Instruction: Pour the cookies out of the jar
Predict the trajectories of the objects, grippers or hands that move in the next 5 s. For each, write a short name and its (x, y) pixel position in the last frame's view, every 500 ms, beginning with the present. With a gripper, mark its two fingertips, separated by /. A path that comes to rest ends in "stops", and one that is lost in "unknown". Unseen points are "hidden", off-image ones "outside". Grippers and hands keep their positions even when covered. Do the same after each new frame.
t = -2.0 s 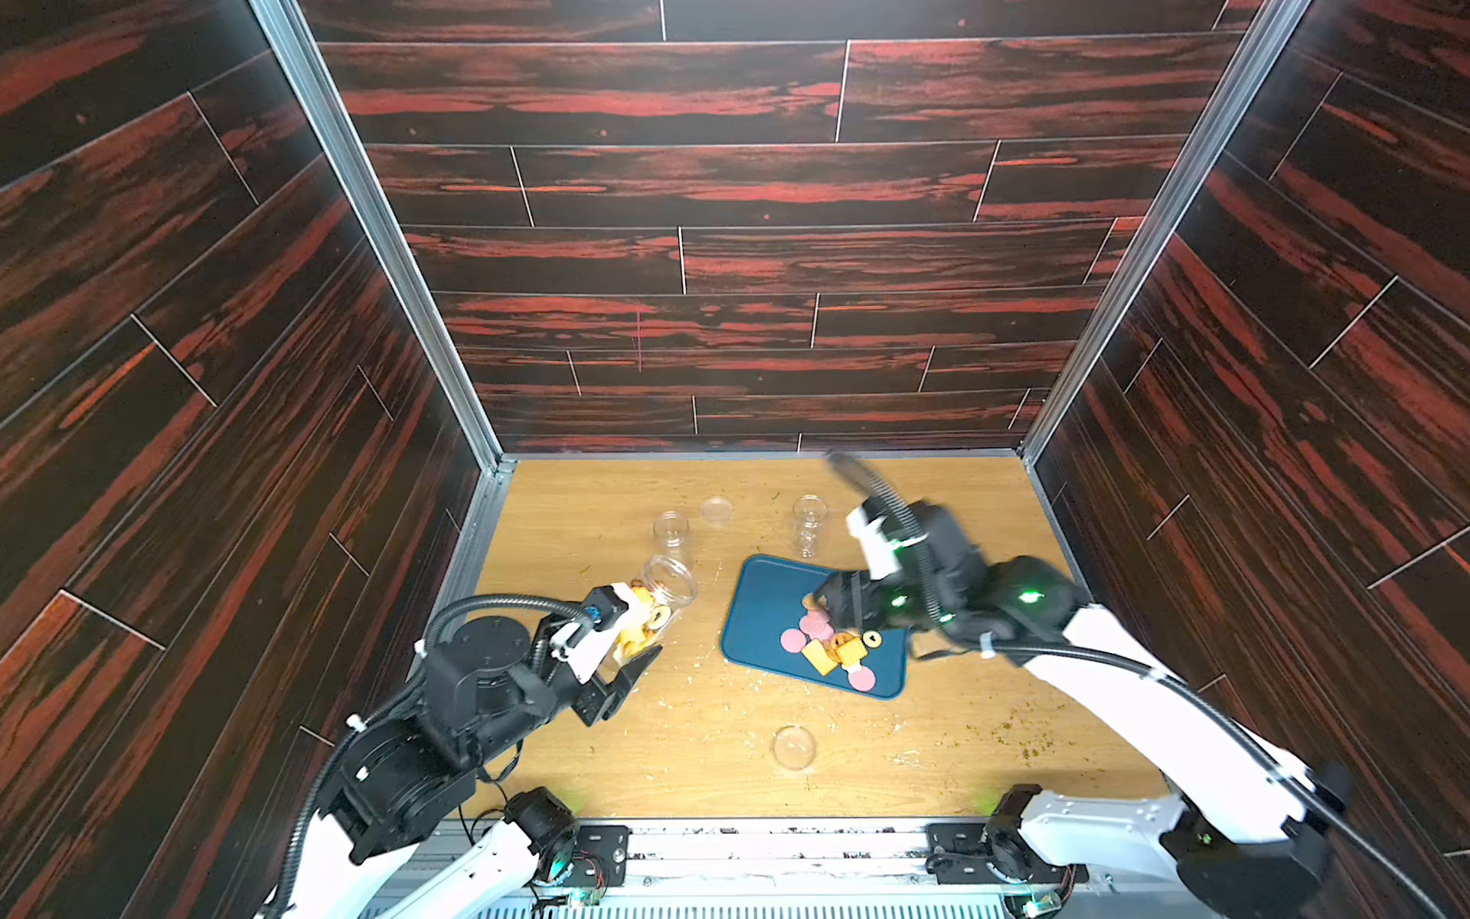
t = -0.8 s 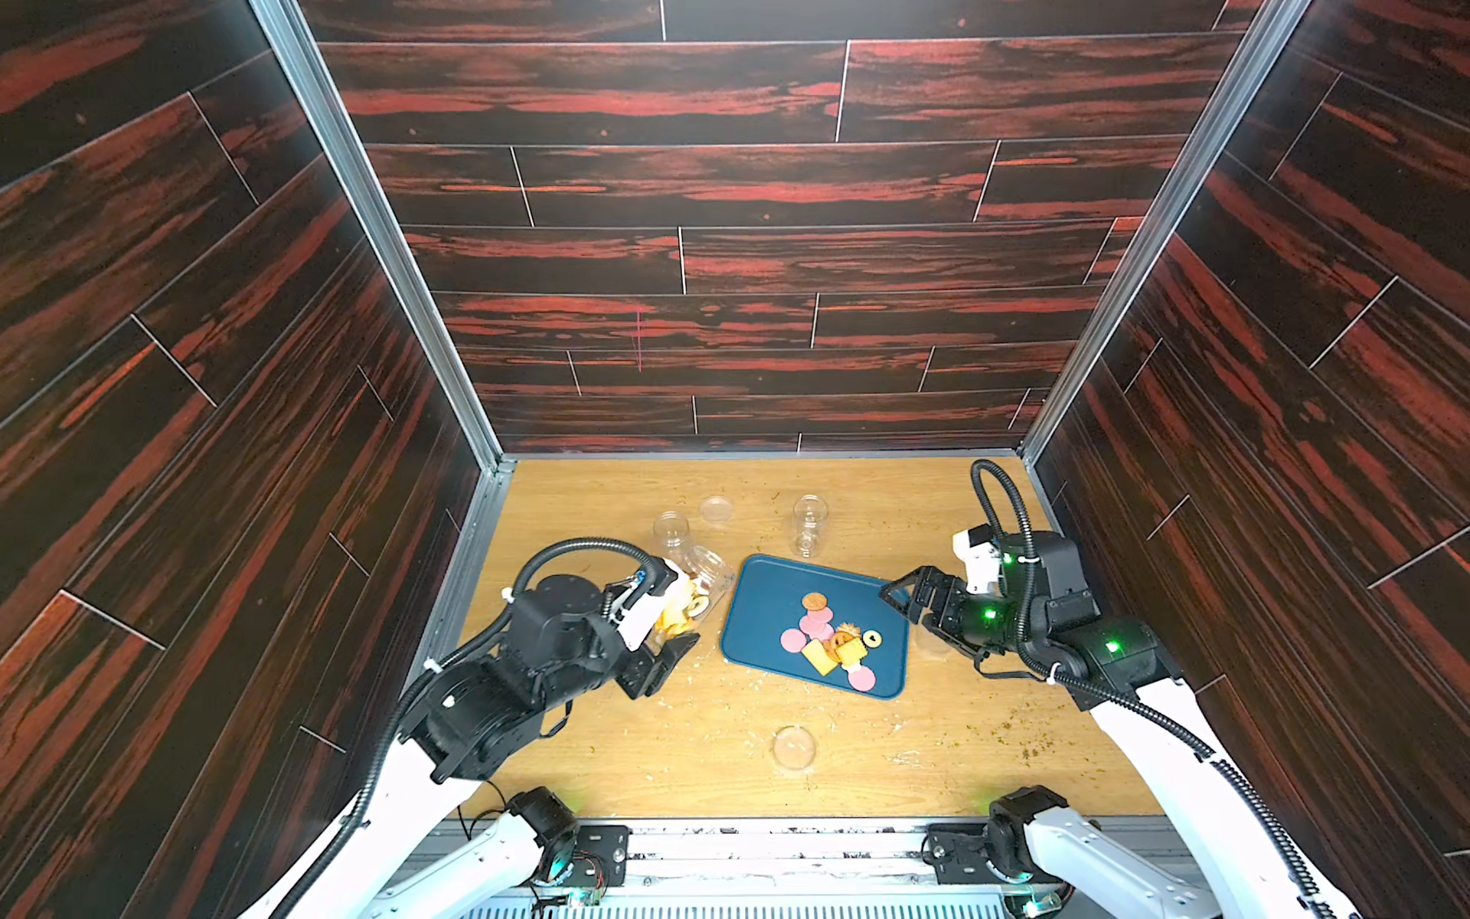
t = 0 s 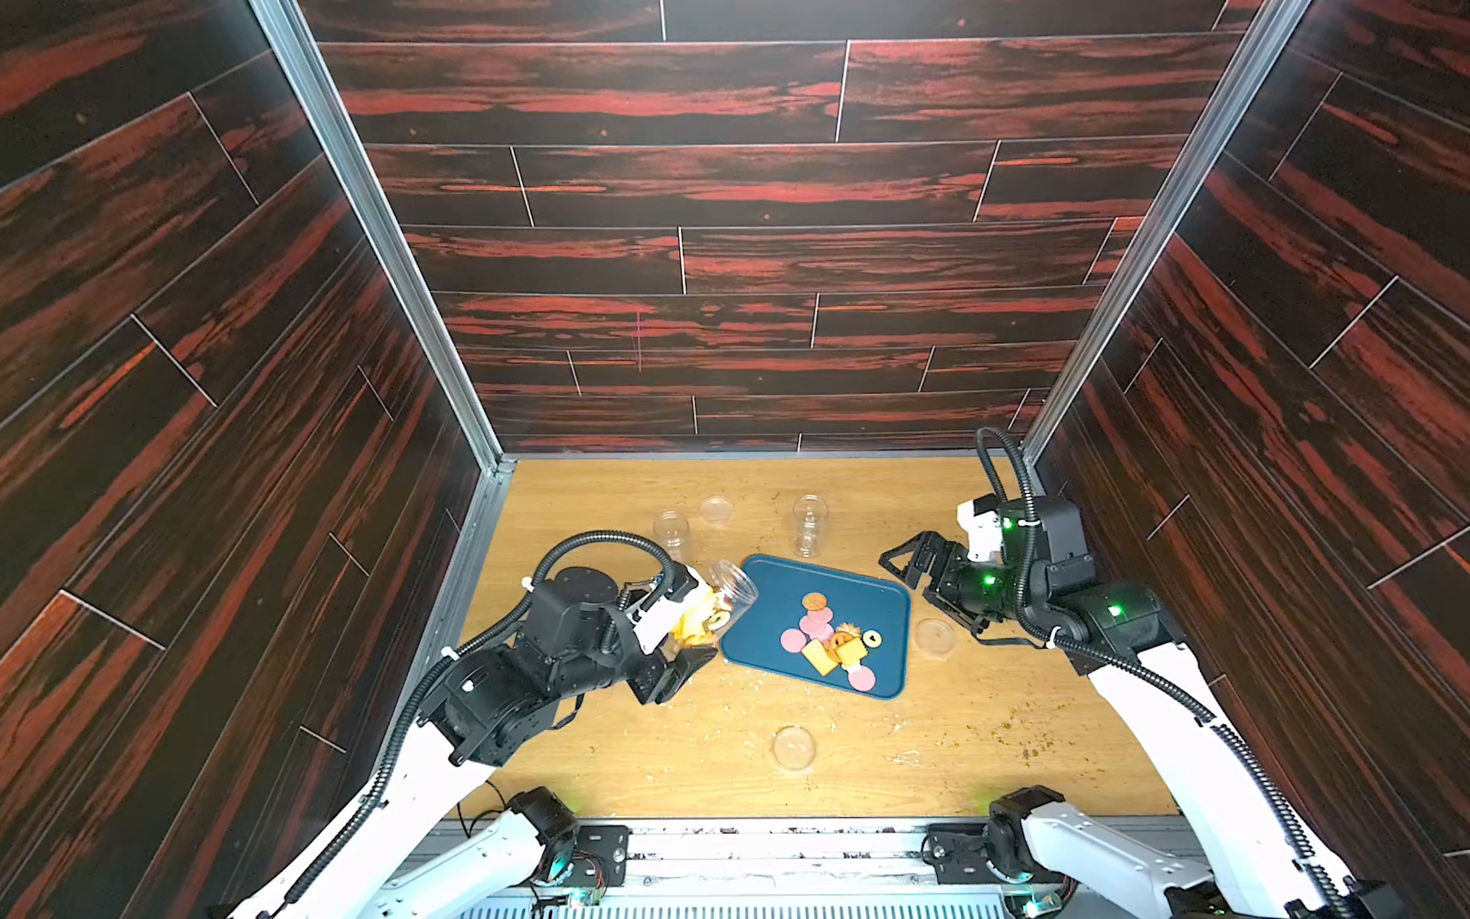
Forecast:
clear plastic cookie jar: (714, 604) (729, 619) (746, 634) (760, 639) (767, 630) (769, 621) stops
yellow and brown cookies: (701, 618) (716, 627) (735, 636) (746, 639) (758, 627) (760, 621) (764, 614) (774, 614) (776, 616) stops
robot's left gripper: (685, 613)/(714, 652) (699, 627)/(725, 664) (715, 639)/(735, 676) (727, 644)/(746, 678) (735, 638)/(755, 670) (732, 637)/(754, 666) (729, 626)/(753, 655) (722, 616)/(746, 647) (724, 621)/(747, 653) (728, 616)/(750, 648) (718, 629)/(741, 662)

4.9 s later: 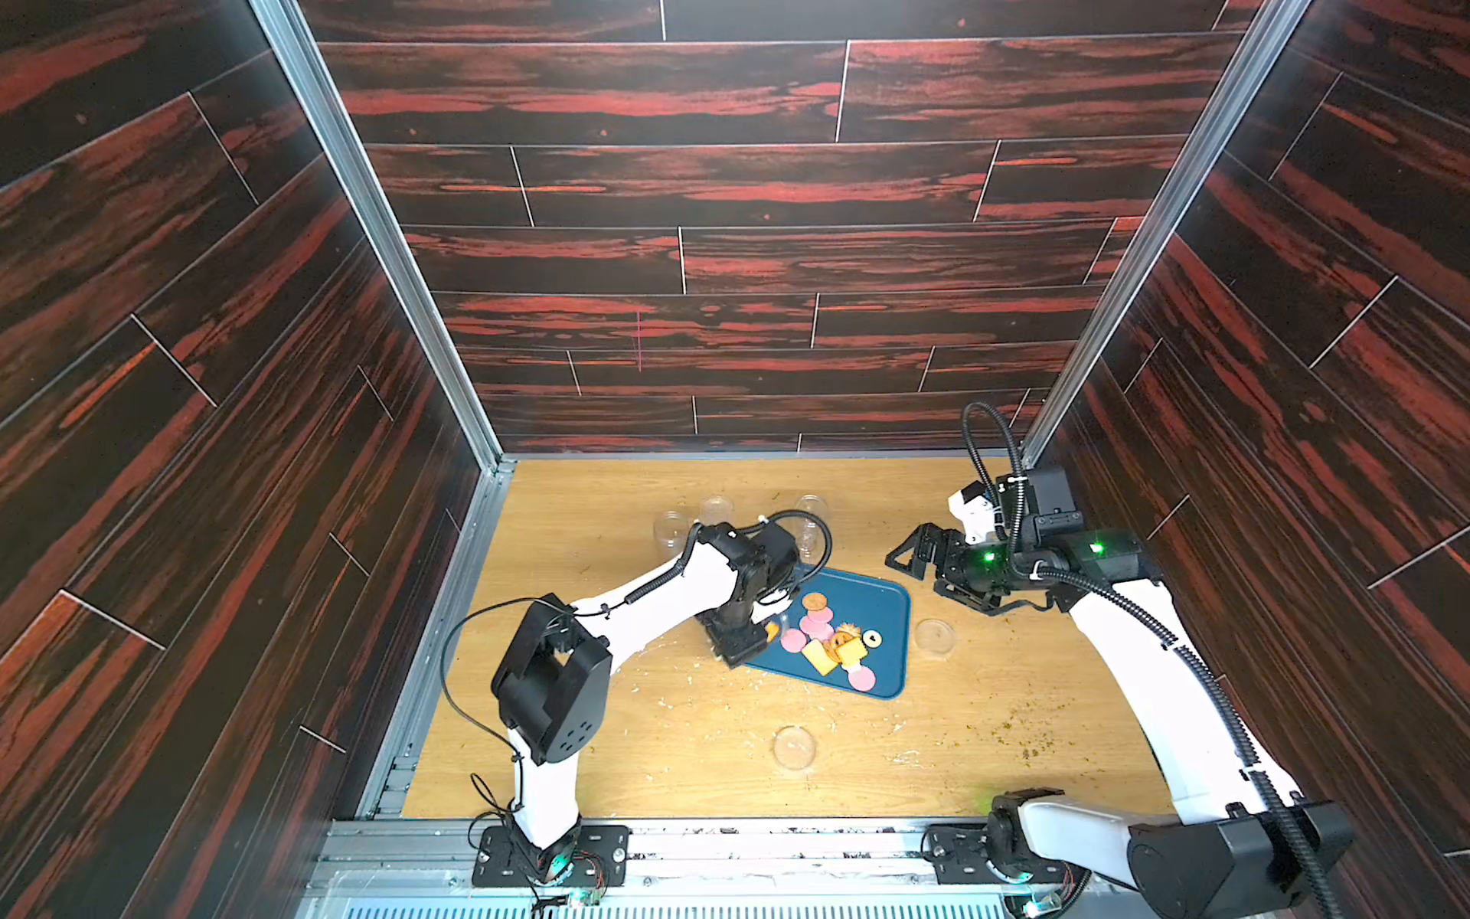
yellow and brown cookies: (772, 627) (802, 618) (790, 625) (785, 629) (779, 634) (779, 634) (785, 627) (788, 625) (788, 625) (790, 633) (792, 640)
robot's left gripper: (717, 630)/(739, 663) (748, 620)/(772, 652) (734, 630)/(758, 663) (732, 627)/(755, 660) (732, 632)/(756, 665) (721, 638)/(743, 672) (718, 633)/(738, 668) (732, 617)/(754, 651) (726, 623)/(748, 657) stops

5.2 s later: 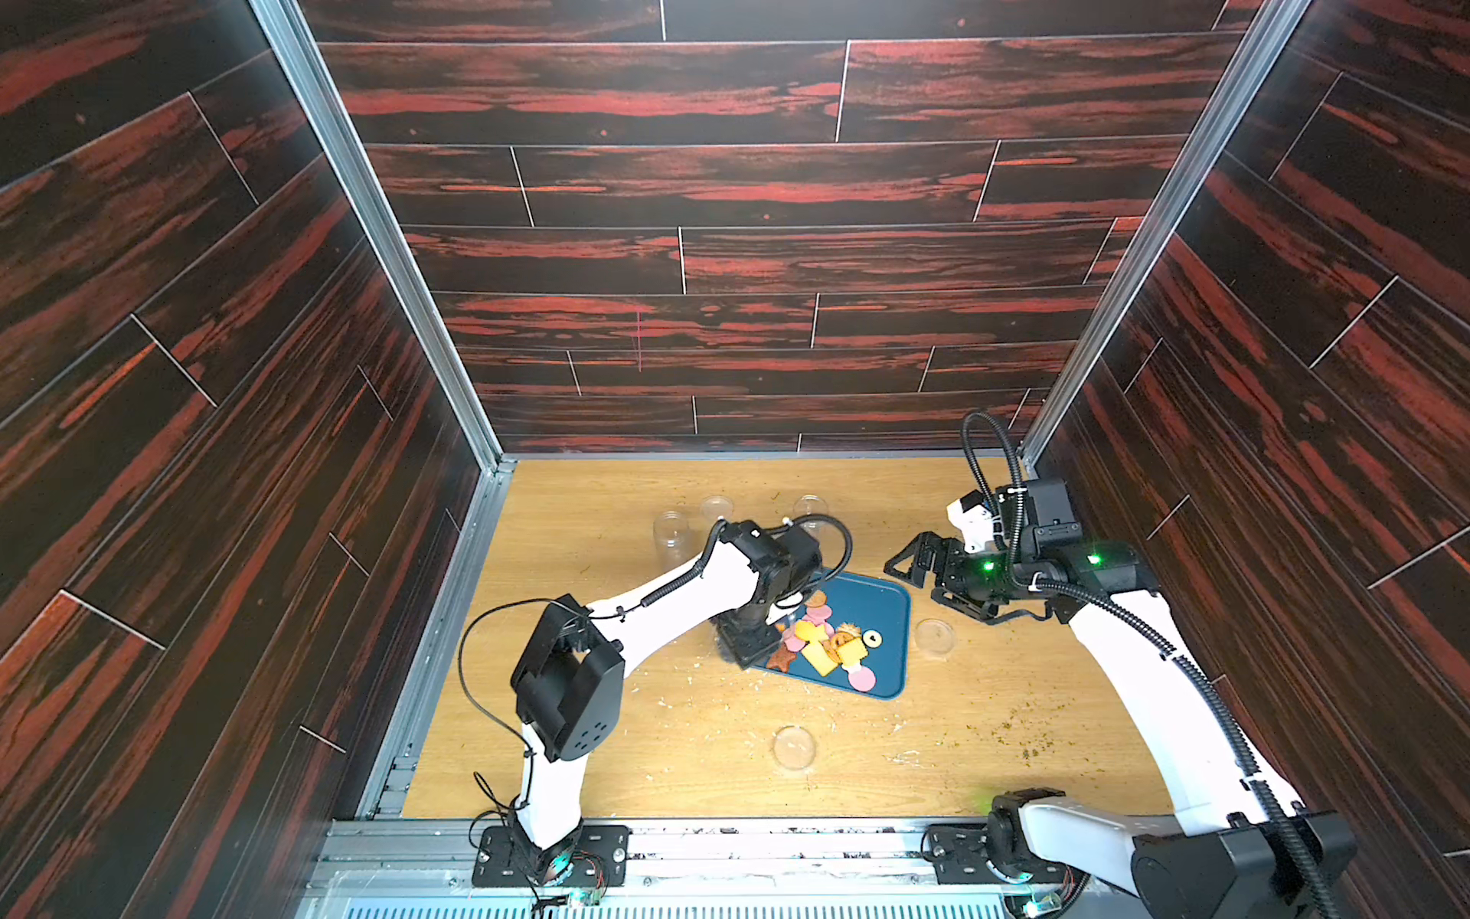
clear plastic cookie jar: (776, 618) (775, 619) (774, 620) (775, 619) (779, 614) (782, 609) (782, 603) (785, 587) (798, 556) (814, 562) (819, 584)
robot's left gripper: (724, 629)/(747, 664) (718, 637)/(740, 672) (722, 633)/(744, 668) (726, 631)/(747, 666) (734, 617)/(758, 651) (732, 622)/(758, 654) (732, 618)/(759, 651) (740, 597)/(770, 629) (772, 565)/(804, 597) (801, 579)/(824, 615) (802, 589)/(822, 627)
robot's right gripper: (892, 569)/(938, 594) (891, 566)/(937, 590) (891, 560)/(936, 586) (891, 560)/(936, 588) (891, 562)/(936, 589) (892, 554)/(937, 580) (897, 541)/(944, 566) (899, 541)/(947, 566) (904, 497)/(948, 523) (871, 508)/(900, 540) (836, 529)/(873, 552)

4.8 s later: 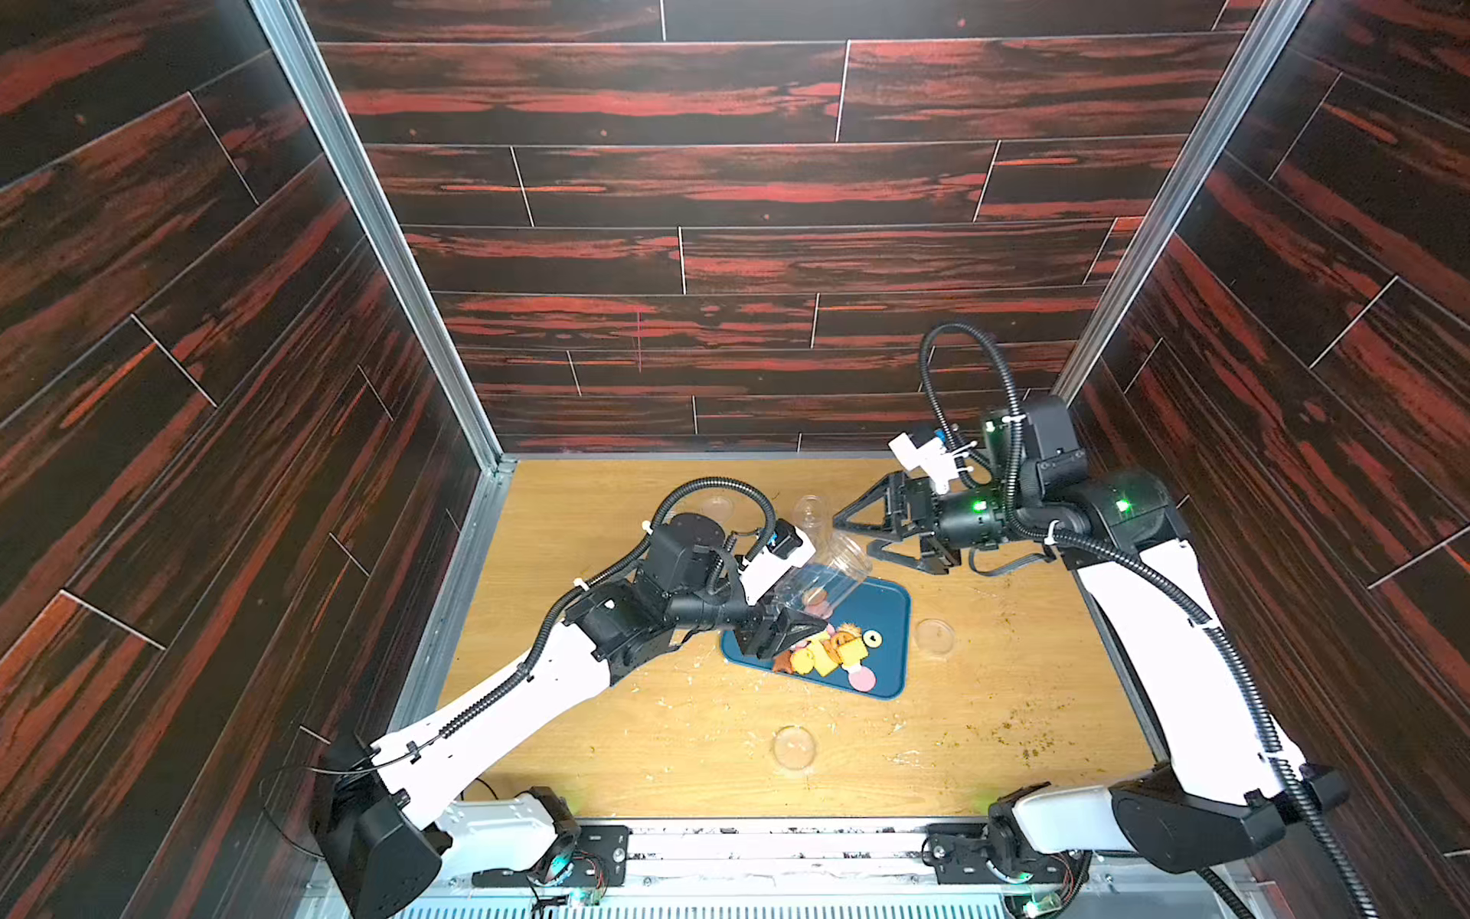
clear plastic cookie jar: (820, 581) (818, 588) (815, 590) (812, 592) (811, 592) (810, 592) (809, 591) (810, 590) (831, 624) (858, 691) (872, 711)
robot's left gripper: (803, 586)/(824, 624) (798, 590)/(818, 630) (795, 587)/(814, 627) (793, 590)/(811, 630) (790, 593)/(808, 634) (789, 593)/(807, 634) (783, 579)/(807, 628) (779, 577)/(805, 626) (752, 565)/(785, 613) (727, 566)/(764, 613) (716, 572)/(755, 618)
robot's right gripper: (842, 526)/(876, 550) (836, 525)/(879, 546) (818, 548)/(864, 566) (812, 548)/(853, 565) (808, 558)/(845, 575) (807, 561)/(840, 576) (810, 561)/(842, 575) (814, 561)/(847, 574) (827, 589)/(865, 598) (844, 672)/(887, 672) (856, 688)/(900, 687)

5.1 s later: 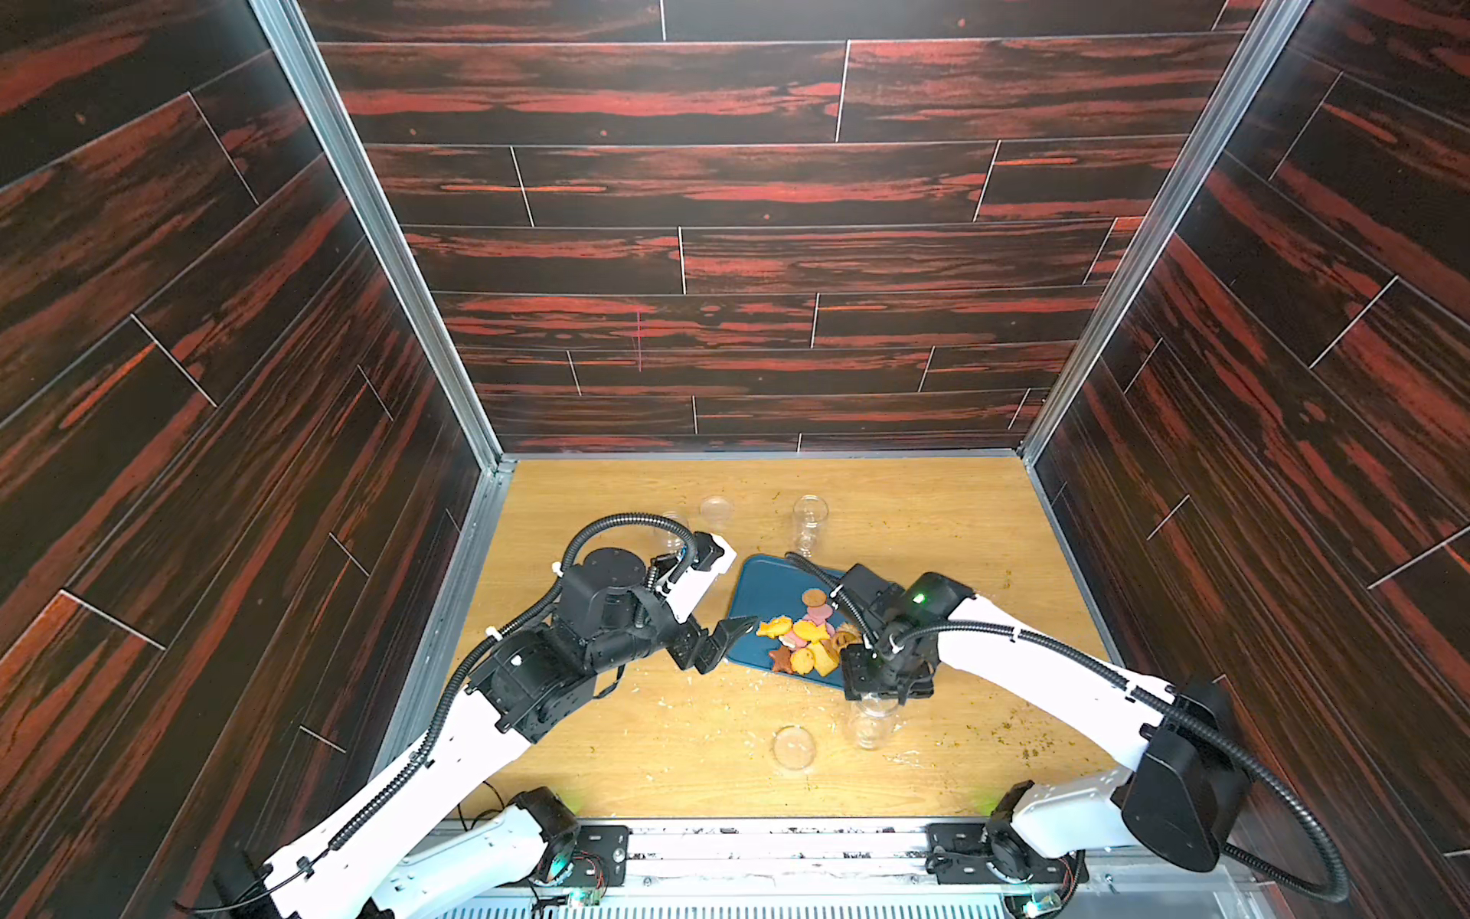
robot's left gripper: (715, 572)/(754, 619) (712, 574)/(751, 620) (710, 573)/(750, 619) (701, 563)/(744, 608) (687, 555)/(733, 598) (650, 574)/(702, 613) (599, 584)/(666, 607) (602, 550)/(671, 554) (558, 550)/(611, 530) (513, 598)/(573, 566) (500, 621)/(562, 590)
robot's right gripper: (855, 689)/(899, 687) (847, 691)/(901, 691) (849, 686)/(912, 688) (852, 623)/(919, 627) (857, 561)/(927, 569) (847, 492)/(910, 511) (854, 444)/(908, 455) (926, 406)/(977, 426) (976, 392)/(1023, 416) (980, 458)/(1036, 477) (974, 547)/(1031, 563)

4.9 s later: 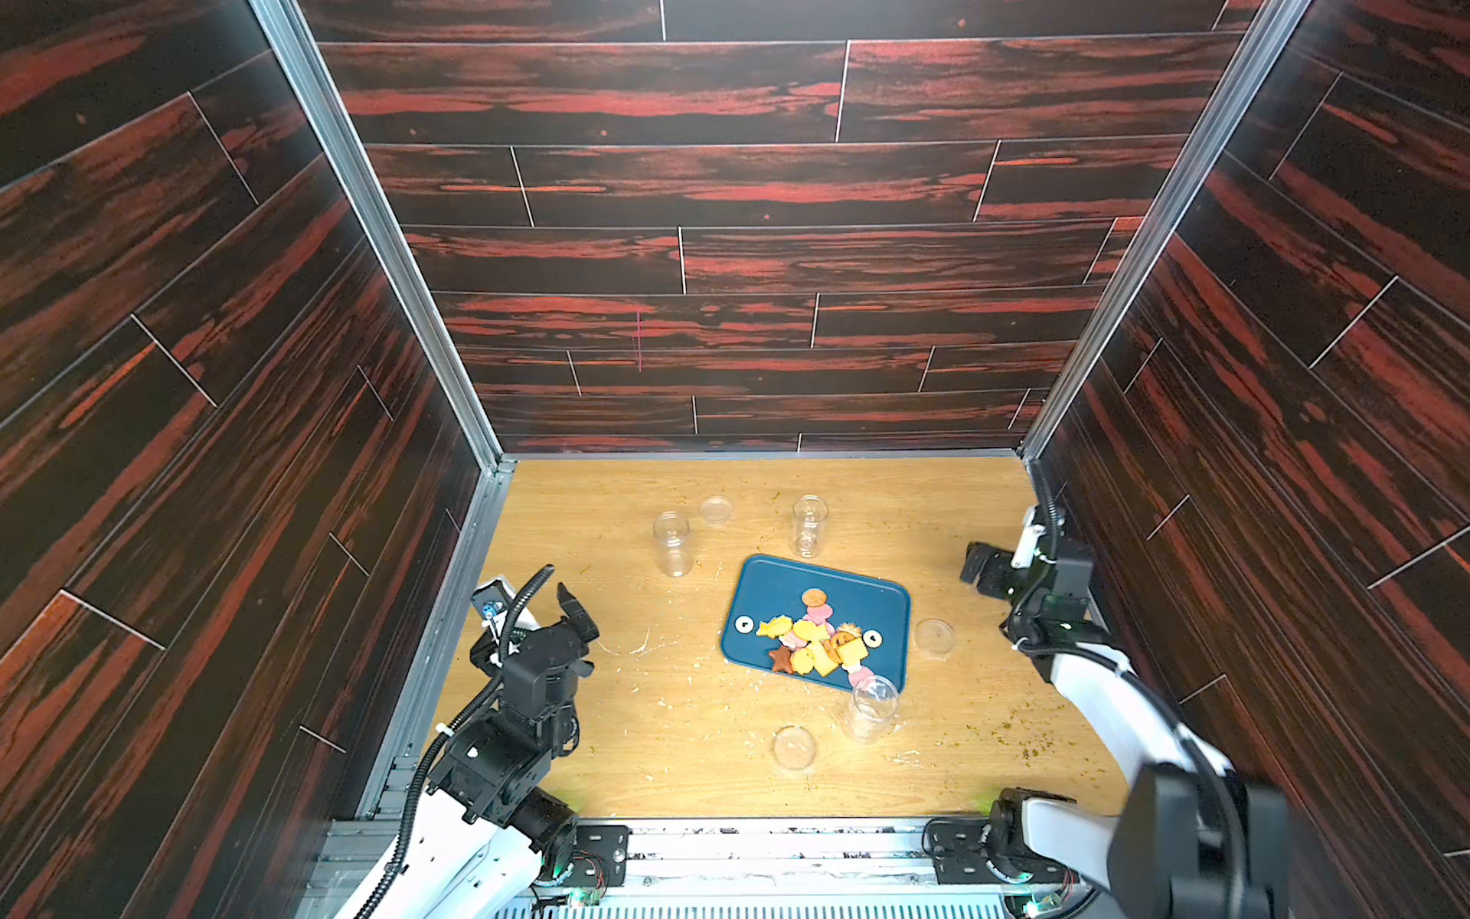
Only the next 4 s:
robot's left gripper: (500, 620)/(562, 588) (484, 626)/(548, 592) (468, 630)/(525, 594) (482, 621)/(540, 591) (517, 600)/(574, 580) (536, 591)/(591, 579) stops
robot's right gripper: (977, 543)/(1035, 560) (960, 549)/(1012, 562) (955, 549)/(1008, 558) (953, 549)/(1004, 557) (951, 547)/(1003, 555) (947, 545)/(998, 551) (940, 549)/(992, 554) (945, 565)/(998, 570) (950, 563)/(1004, 569)

